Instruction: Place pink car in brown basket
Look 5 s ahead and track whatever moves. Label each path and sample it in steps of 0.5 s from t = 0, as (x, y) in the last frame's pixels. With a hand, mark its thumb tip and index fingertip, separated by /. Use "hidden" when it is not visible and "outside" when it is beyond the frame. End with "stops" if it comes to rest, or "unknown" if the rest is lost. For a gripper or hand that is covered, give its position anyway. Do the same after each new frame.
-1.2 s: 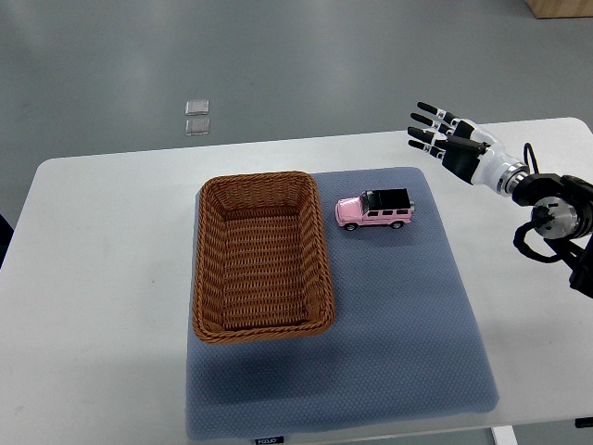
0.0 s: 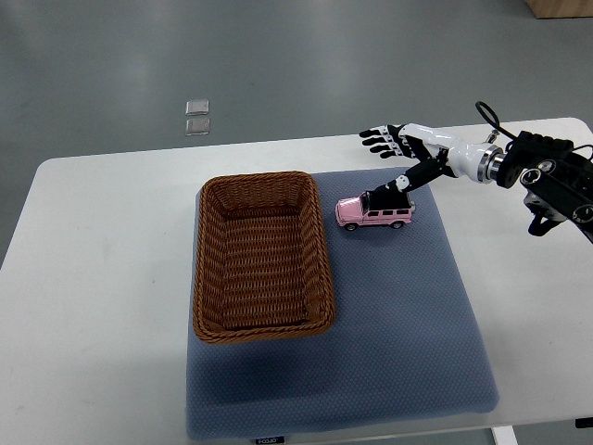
pink toy car: (374, 210) (374, 210) (374, 210) (374, 210) (374, 203) (353, 198) (303, 213) (253, 228) (255, 248) (260, 257) (259, 258)
black and white robot hand: (378, 190)/(360, 134) (382, 216)/(352, 163) (382, 230)/(352, 180) (378, 231)/(351, 189) (379, 220)/(357, 187) (360, 215)/(339, 181) (314, 228)/(288, 192) (269, 242)/(237, 203) (270, 250)/(226, 201) (300, 181)/(274, 124) (353, 142)/(339, 94)

